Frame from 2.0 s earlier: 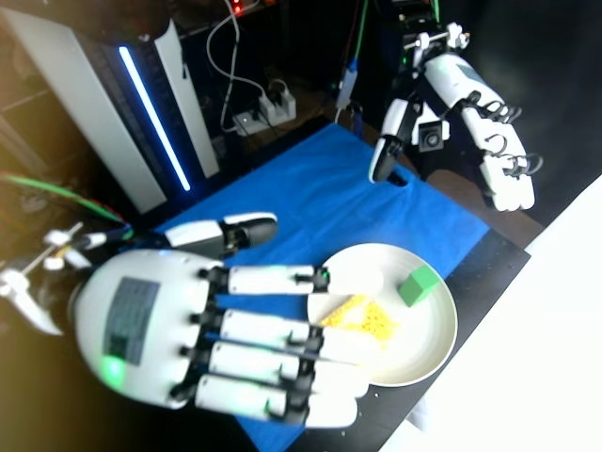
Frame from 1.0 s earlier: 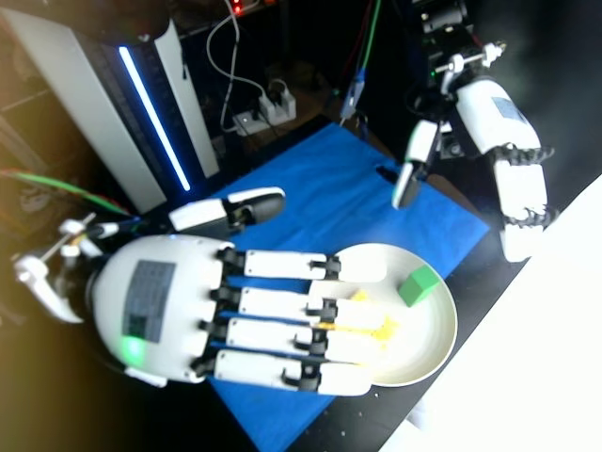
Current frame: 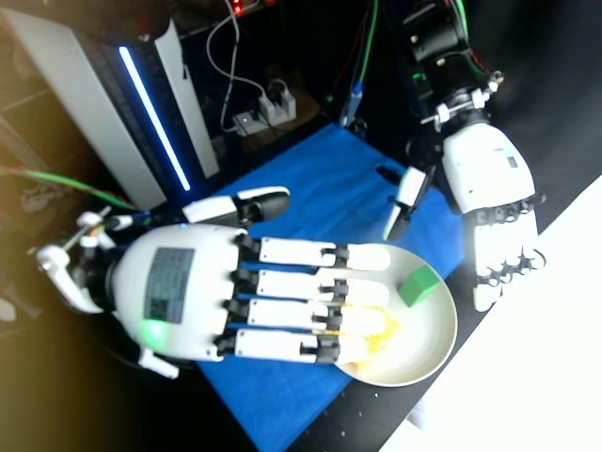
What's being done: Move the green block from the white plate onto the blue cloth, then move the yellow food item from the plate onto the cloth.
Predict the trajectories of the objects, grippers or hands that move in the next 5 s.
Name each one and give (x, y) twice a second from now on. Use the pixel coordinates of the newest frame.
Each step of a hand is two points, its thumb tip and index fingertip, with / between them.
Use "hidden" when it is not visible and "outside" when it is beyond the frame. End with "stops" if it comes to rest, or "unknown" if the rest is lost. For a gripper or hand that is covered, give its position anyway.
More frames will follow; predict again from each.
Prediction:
green block: (419, 285) (419, 285) (419, 285) (417, 285) (412, 280) (407, 273) (407, 264) (410, 231) (384, 195) (361, 187) (354, 189)
left robot hand: (287, 199)/(388, 257) (286, 192)/(388, 252) (285, 186)/(388, 248) (288, 188)/(389, 244) (287, 181)/(391, 241) (288, 177)/(393, 240) (290, 175)/(394, 239) (292, 173)/(395, 234) (290, 175)/(393, 238) (289, 178)/(389, 239) (293, 183)/(389, 246)
right robot hand: (388, 239)/(482, 309) (384, 244)/(469, 314) (380, 249)/(456, 319) (378, 254)/(442, 313) (387, 261)/(429, 298) (394, 261)/(420, 288) (400, 253)/(419, 280) (403, 222)/(420, 248) (381, 184)/(389, 211) (357, 176)/(363, 202) (353, 178)/(354, 202)

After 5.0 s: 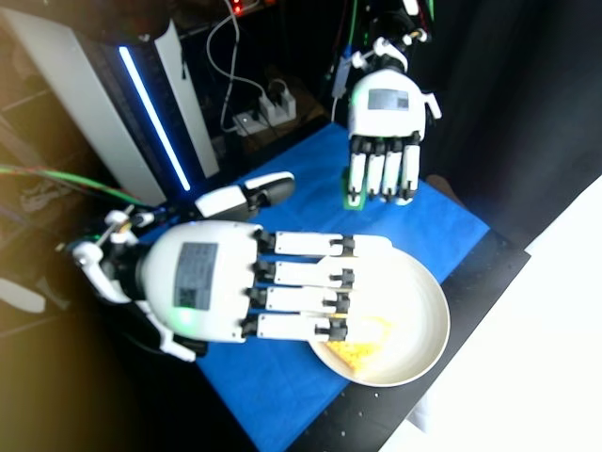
green block: (354, 189) (346, 195) (346, 197) (342, 201) stops
yellow food item: (354, 331) (354, 331) (354, 331) (354, 331) hidden hidden hidden hidden hidden hidden (345, 347)
left robot hand: (293, 183)/(389, 246) (294, 183)/(391, 245) (294, 180)/(392, 241) (294, 180)/(391, 242) (314, 215)/(418, 271) (339, 259)/(451, 307) (329, 282)/(436, 334) (340, 276)/(430, 331) (339, 283)/(420, 332) (337, 289)/(410, 332) (335, 298)/(387, 329)
right robot hand: (353, 178)/(354, 202) (345, 184)/(345, 208) (345, 186)/(346, 210) (339, 185)/(347, 222) (348, 170)/(395, 210) (361, 153)/(454, 191) (361, 153)/(447, 191) (356, 153)/(449, 190) (354, 151)/(449, 190) (352, 149)/(449, 189) (350, 147)/(450, 189)

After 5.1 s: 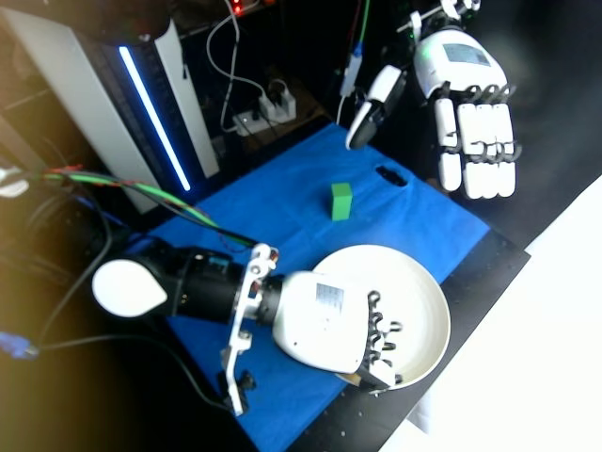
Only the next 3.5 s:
yellow food item: (345, 347) (338, 345) (326, 286) (288, 244) (265, 236) (268, 236) (273, 234) (273, 234)
left robot hand: (335, 300)/(381, 328) (331, 301)/(370, 326) (320, 252)/(367, 270) (281, 212)/(321, 227) (260, 206)/(293, 220) (256, 202)/(302, 199) (236, 193)/(321, 160) (198, 172)/(308, 117)
right robot hand: (350, 147)/(451, 188) (347, 149)/(445, 194) (351, 153)/(451, 202) (352, 154)/(448, 202) (352, 152)/(450, 199) (353, 153)/(450, 199) (352, 141)/(456, 188) (334, 89)/(460, 108)

